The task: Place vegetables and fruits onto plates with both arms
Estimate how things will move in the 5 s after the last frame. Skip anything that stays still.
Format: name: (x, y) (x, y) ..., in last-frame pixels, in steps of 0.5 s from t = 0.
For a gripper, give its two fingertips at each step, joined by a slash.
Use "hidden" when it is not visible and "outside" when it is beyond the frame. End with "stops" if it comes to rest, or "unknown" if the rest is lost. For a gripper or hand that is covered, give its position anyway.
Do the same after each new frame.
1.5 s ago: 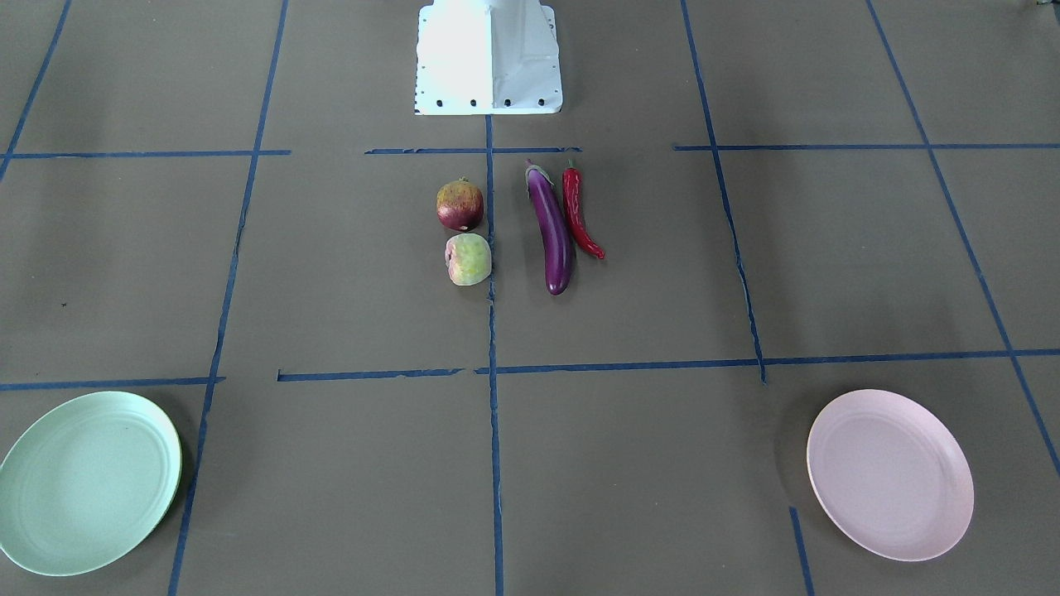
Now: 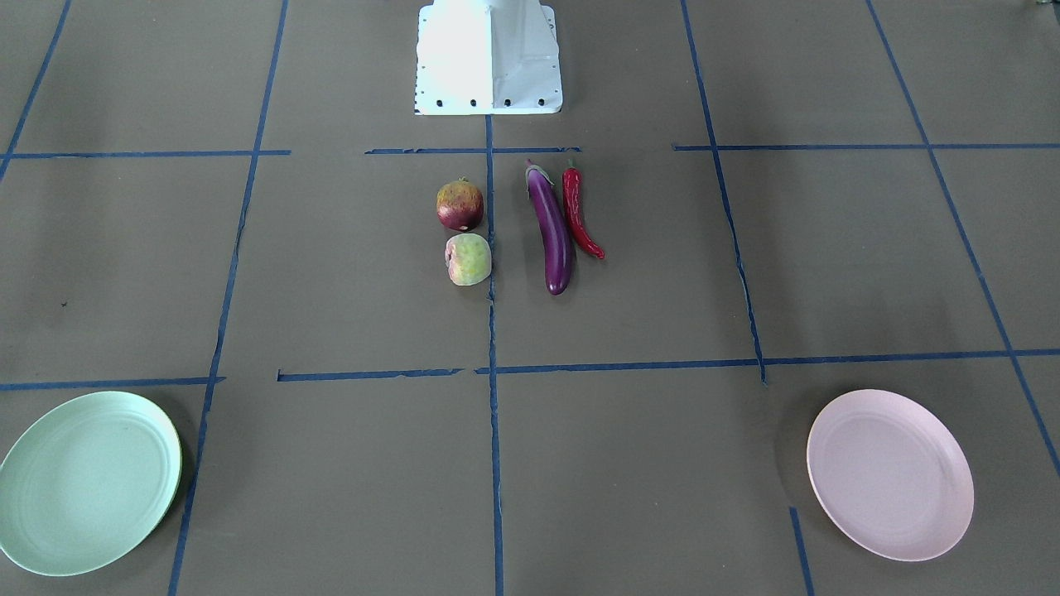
red-green pomegranate: (460, 205) (460, 205) (460, 205) (460, 205) (460, 205) (461, 205) (461, 205) (462, 205) (461, 208) (408, 213) (299, 281)
robot's right gripper: outside outside (63, 165)/(3, 183) (236, 171)/(181, 186) (420, 163)/(363, 173) (488, 188)/(431, 193) (493, 206)/(440, 208) (487, 202)/(435, 204) (488, 198)/(437, 200) (444, 204)/(398, 205) (317, 250)/(263, 251)

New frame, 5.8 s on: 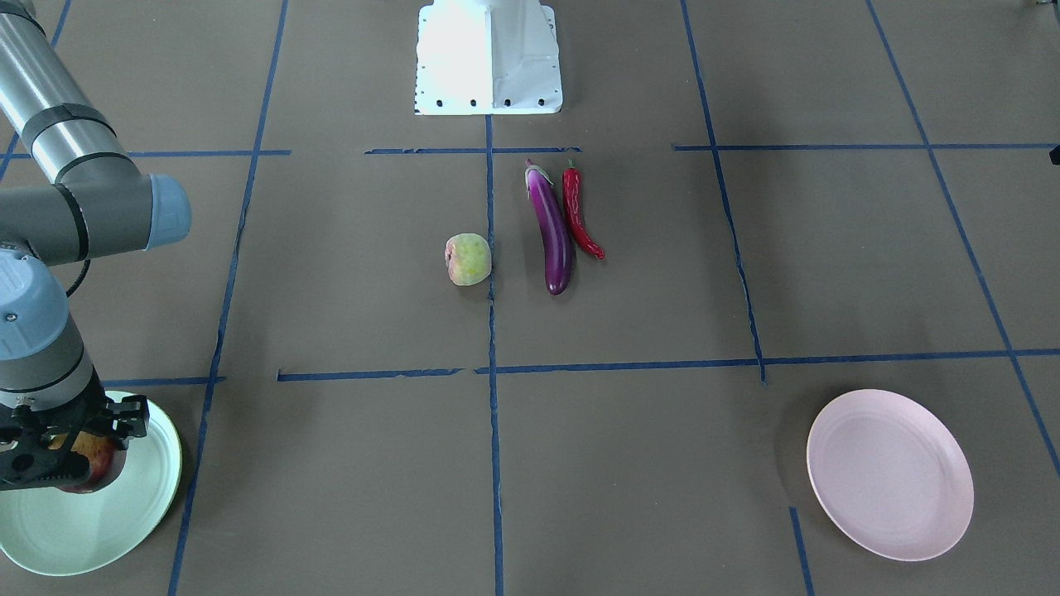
red-green pomegranate: (86, 460) (119, 461) (141, 464) (140, 469) (140, 475) (139, 479) stops
pale green round fruit: (469, 260) (469, 260) (469, 260) (469, 260) (469, 260) (469, 260) (470, 262) (472, 263) (400, 297) (260, 362) (167, 412)
robot's right gripper: (122, 444)/(51, 448) (148, 422)/(63, 431) (301, 287)/(232, 296) (443, 222)/(383, 229) (480, 222)/(421, 236) (483, 237)/(427, 252) (485, 245)/(430, 260) (496, 253)/(445, 267) (480, 249)/(434, 264) (333, 322)/(276, 335) (123, 424)/(52, 440)

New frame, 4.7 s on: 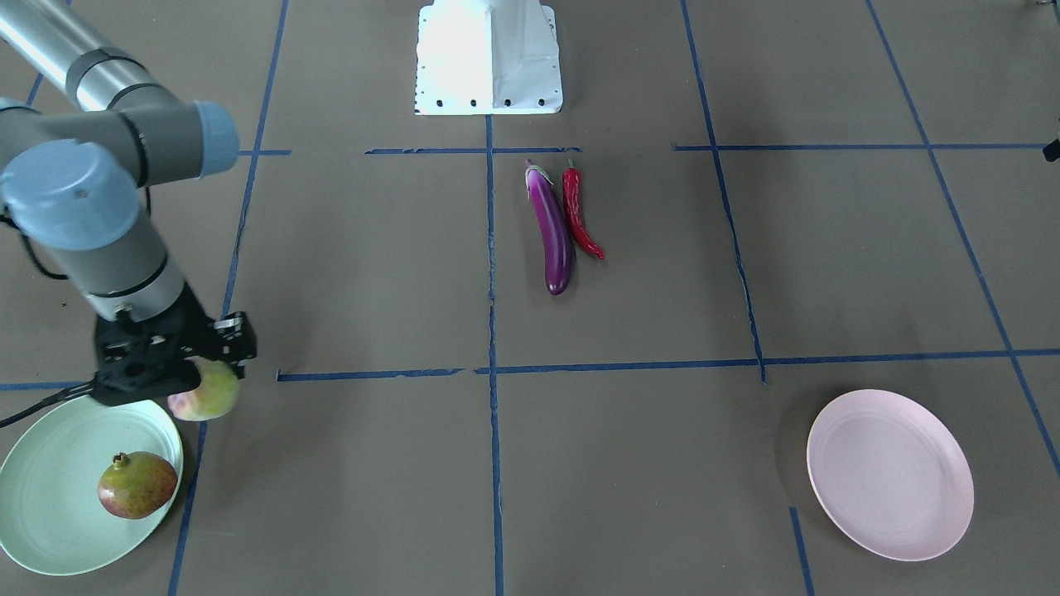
pale green round fruit: (204, 389) (142, 428) (80, 468) (50, 489) stops
long purple eggplant: (550, 228) (550, 228) (550, 228) (550, 228) (550, 228) (550, 229) (552, 235) (553, 241) (596, 272) (757, 379) (911, 482)
robot's left gripper: outside/(1051, 159) outside/(1049, 158) outside/(1045, 165) (1017, 208)/(965, 199) (796, 242)/(744, 237) (600, 260)/(544, 256) (587, 265)/(534, 259) (571, 257)/(530, 252) (588, 288)/(563, 287) (769, 410)/(746, 422) (948, 493)/(936, 511)
robot's right gripper: (242, 372)/(179, 385) (83, 436)/(11, 455) (71, 449)/outside (73, 413)/outside (47, 348)/outside (28, 281)/outside (28, 270)/outside (29, 271)/outside (29, 270)/outside (25, 263)/outside (24, 252)/outside

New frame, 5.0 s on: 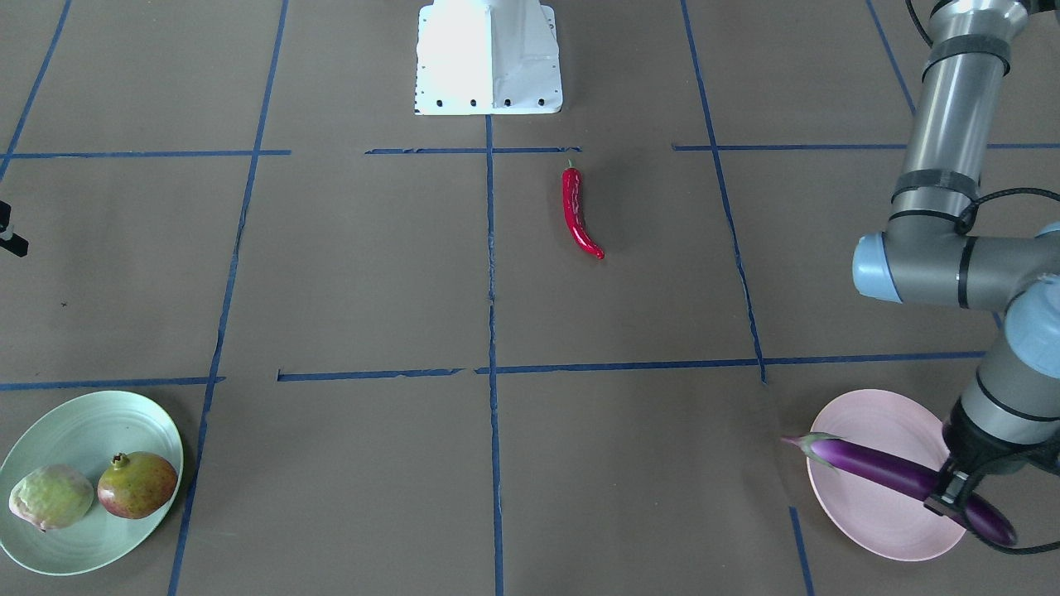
red chili pepper: (576, 215) (576, 215) (576, 215) (576, 215) (576, 215) (576, 215) (583, 221) (616, 253) (666, 293) (764, 356) (862, 420)
robot's left gripper: (943, 492)/(931, 510) (989, 496)/(973, 529) (923, 458)/(897, 503) (707, 345)/(665, 365) (599, 214)/(546, 219) (590, 187)/(538, 188) (590, 195)/(543, 196) (582, 214)/(568, 214) (683, 286)/(669, 291) (824, 400)/(816, 411) (901, 446)/(894, 458)
robot's right gripper: (24, 253)/outside (25, 251)/outside (26, 249)/outside (27, 247)/outside (36, 248)/outside (46, 248)/outside (54, 248)/outside (60, 247)/outside (61, 247)/outside (61, 243)/outside (63, 234)/outside

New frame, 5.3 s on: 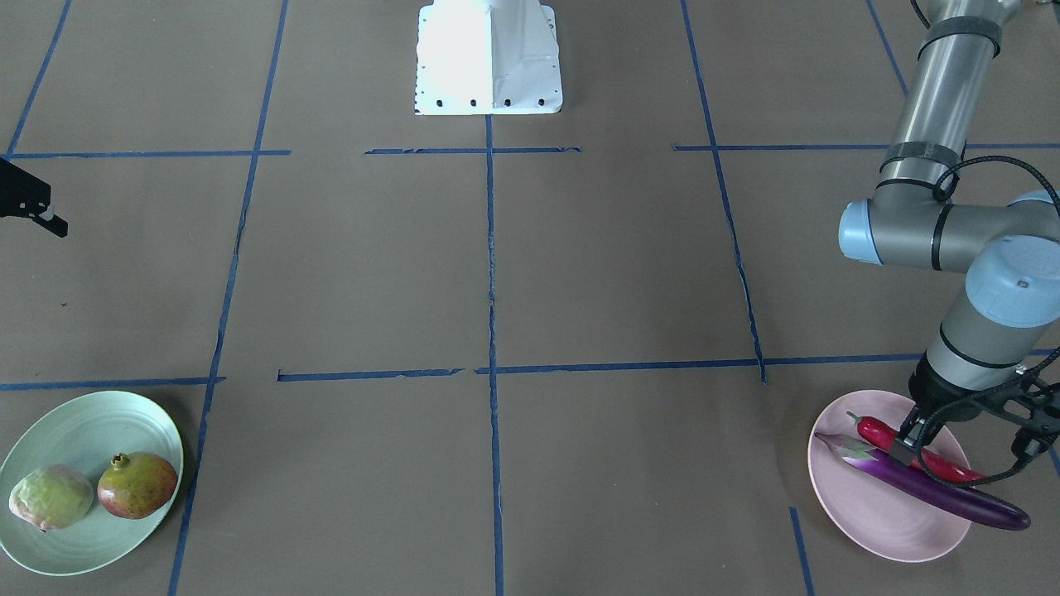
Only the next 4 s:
robot's left gripper: (914, 446)/(901, 461) (897, 410)/(858, 447) (899, 304)/(846, 318) (1025, 238)/(958, 224) outside/(1045, 179) outside outside outside outside
robot's right gripper: (64, 233)/outside (61, 233)/outside outside outside outside outside outside outside outside

